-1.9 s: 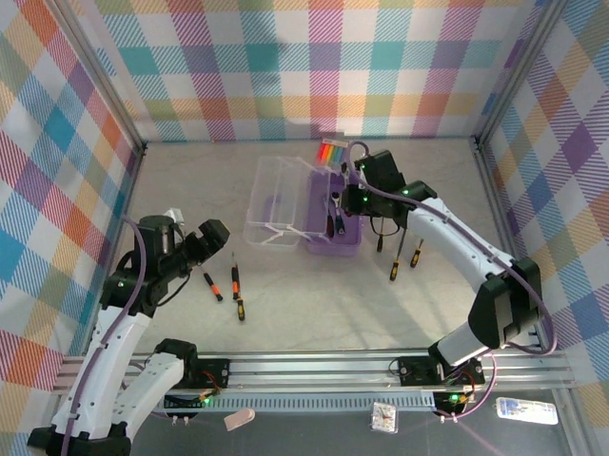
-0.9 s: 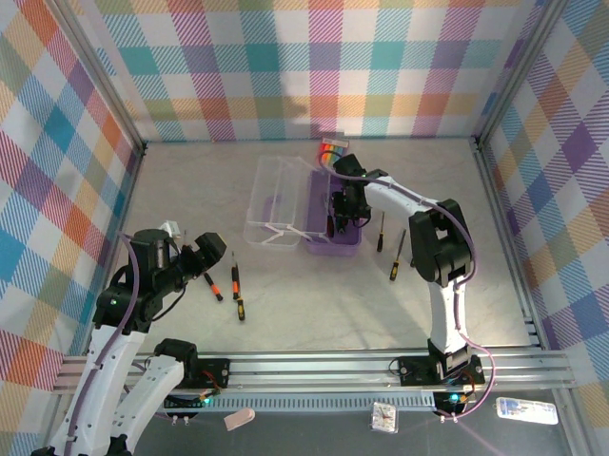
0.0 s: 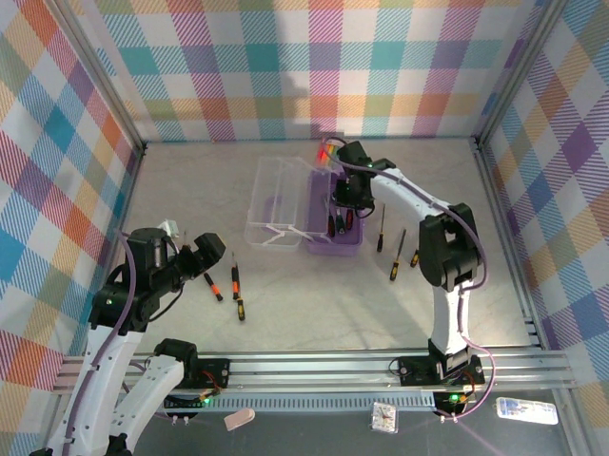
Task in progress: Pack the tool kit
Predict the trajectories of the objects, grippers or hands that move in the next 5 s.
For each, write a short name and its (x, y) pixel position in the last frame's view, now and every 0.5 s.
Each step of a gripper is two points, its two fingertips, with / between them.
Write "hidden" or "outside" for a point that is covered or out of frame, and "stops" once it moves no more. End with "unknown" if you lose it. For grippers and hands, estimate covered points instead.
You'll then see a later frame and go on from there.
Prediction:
file with yellow and black handle: (419, 247) (419, 247) hidden hidden (417, 244) (409, 230) (371, 202) (308, 188) (292, 198) stops
robot's left gripper: (195, 262)/(220, 244) (196, 273)/(219, 258) (217, 286)/(236, 276) (259, 279)/(283, 272) (261, 278)/(288, 271) (253, 276)/(282, 270) (208, 267)/(242, 255) (199, 272)/(231, 258) (205, 274)/(238, 261) (218, 280)/(249, 268) (237, 277)/(267, 267)
robot's right gripper: (343, 201)/(352, 203) (370, 220)/(382, 222) (402, 251)/(413, 255) (413, 255)/(426, 260) (411, 250)/(421, 255) (414, 251)/(419, 253) (362, 203)/(366, 204) (305, 198)/(309, 199) (298, 200)/(309, 205) (334, 202)/(347, 205) (388, 253)/(405, 258)

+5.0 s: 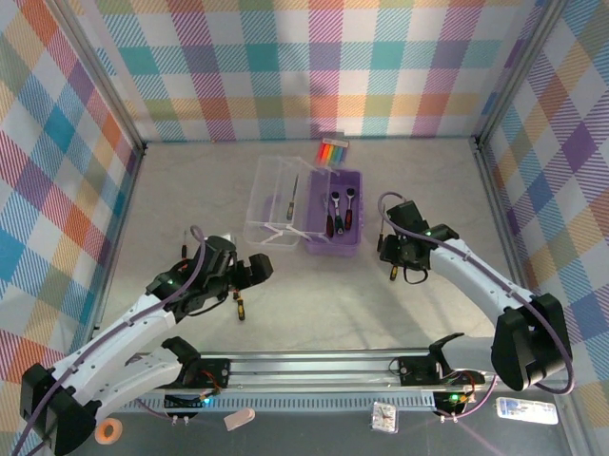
file with yellow and black handle: (398, 256) (398, 256) (398, 256) (400, 257) (367, 235) (334, 213) (304, 196) (296, 198) stops
robot's left gripper: (237, 277)/(267, 266) (251, 283)/(280, 273) (248, 281)/(277, 271) (242, 282)/(273, 273) (226, 281)/(258, 271) (209, 288)/(242, 276) (210, 292)/(244, 280) (216, 295)/(245, 286) (233, 311)/(252, 307) (238, 313)/(251, 311) (240, 312)/(244, 312)
robot's right gripper: (388, 253)/(405, 258) (381, 260)/(397, 264) (391, 262)/(401, 265) (396, 263)/(400, 264) (377, 228)/(380, 229) (317, 203)/(320, 203) (302, 201)/(309, 203) (303, 200)/(311, 203) (334, 233)/(343, 235) (349, 245)/(358, 248) (355, 246)/(365, 248)

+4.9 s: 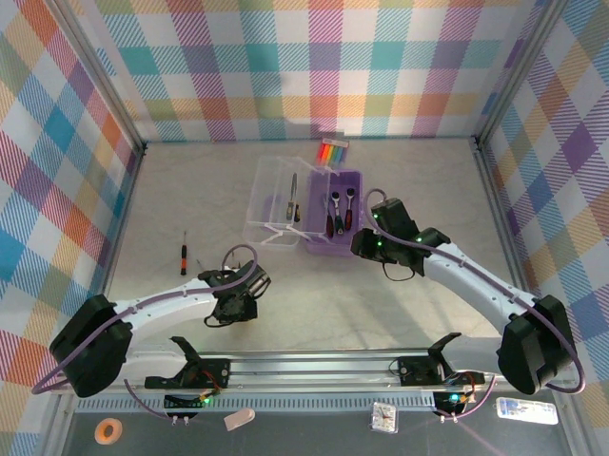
file with yellow and black handle: (240, 292) (246, 272) (256, 261) (272, 264) (288, 266) (298, 259) (301, 236) (303, 213) (304, 204) stops
robot's left gripper: (239, 312)/(245, 312) (249, 307)/(253, 307) (261, 287)/(264, 287) (287, 286)/(290, 287) (288, 288)/(292, 289) (253, 275)/(284, 278) (206, 284)/(241, 278) (207, 283)/(243, 278) (214, 278)/(250, 273) (238, 287)/(272, 283) (261, 290)/(293, 288)
robot's right gripper: (355, 245)/(364, 248) (357, 245)/(367, 247) (320, 251)/(335, 252) (294, 246)/(303, 248) (293, 247)/(293, 248) (313, 225)/(314, 225) (316, 180)/(317, 180) (307, 188)/(314, 190) (326, 183)/(337, 187) (373, 244)/(389, 247) (377, 239)/(386, 241)

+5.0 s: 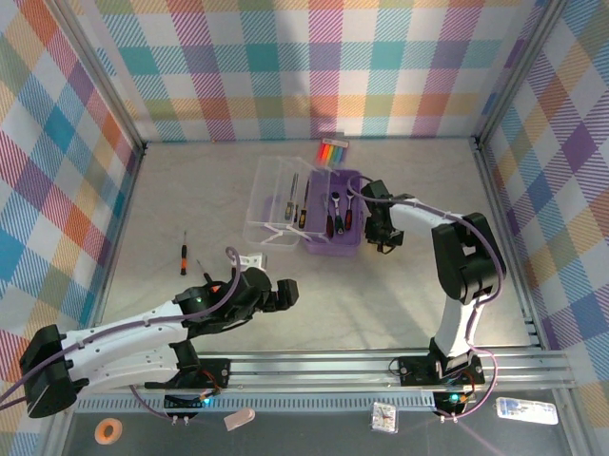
thin file with black and yellow handle: (382, 229) (362, 219) (342, 210) (321, 204) (313, 202) stops
robot's left gripper: (261, 290)/(293, 288) (249, 280)/(283, 277) (210, 279)/(246, 270) (189, 293)/(224, 279) (186, 294)/(220, 279) (188, 292)/(222, 279) (220, 287)/(244, 283) (230, 282)/(246, 278) (229, 281)/(241, 277) (230, 281)/(236, 279) (234, 274)/(236, 273)
robot's right gripper: (378, 239)/(386, 241) (382, 242)/(385, 243) (364, 220)/(367, 220) (317, 211)/(319, 212) (312, 210)/(317, 211) (313, 212)/(321, 213) (366, 252)/(376, 253) (387, 269)/(399, 271) (383, 270)/(394, 273) stops

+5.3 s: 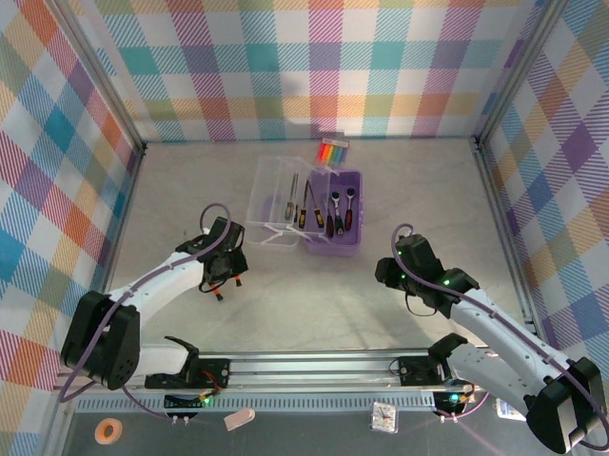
orange and black screwdriver: (234, 263) (240, 221) (280, 185) (286, 191) stops
orange and black screwdriver: (210, 281) (210, 281) (210, 281) (210, 281) (210, 281) (210, 281) (210, 280) (209, 279) (211, 269) (214, 249) (252, 205)
robot's left gripper: (233, 267)/(235, 266) (240, 225)/(241, 224) (281, 189)/(281, 189) (285, 196)/(287, 196) (275, 189)/(289, 191) (202, 242)/(229, 234) (201, 287)/(216, 278) (205, 281)/(214, 275) (207, 277)/(210, 276) (210, 257)/(213, 256) (251, 195)/(254, 194)
robot's right gripper: (380, 269)/(392, 272) (378, 267)/(390, 270) (378, 269)/(389, 272) (378, 269)/(389, 272) (376, 270)/(387, 273) (366, 273)/(384, 277) (360, 275)/(375, 278) stops

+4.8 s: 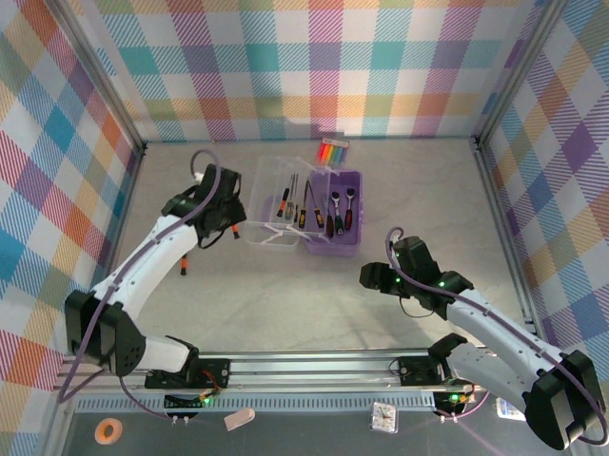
orange and black screwdriver: (230, 216) (285, 189) (288, 199) stops
orange and black screwdriver: (184, 254) hidden hidden (184, 254) (184, 254) (184, 254) (184, 254) (187, 252) (204, 243) (242, 220) (280, 197)
robot's left gripper: (229, 213)/(231, 213) (282, 187)/(284, 187) (284, 197)/(296, 198) (258, 194)/(282, 193) (169, 287)/(190, 262) (175, 265)/(190, 246) (181, 262)/(194, 249) (192, 259)/(202, 251) (195, 258)/(198, 255) (207, 227)/(211, 226) (274, 188)/(278, 189)

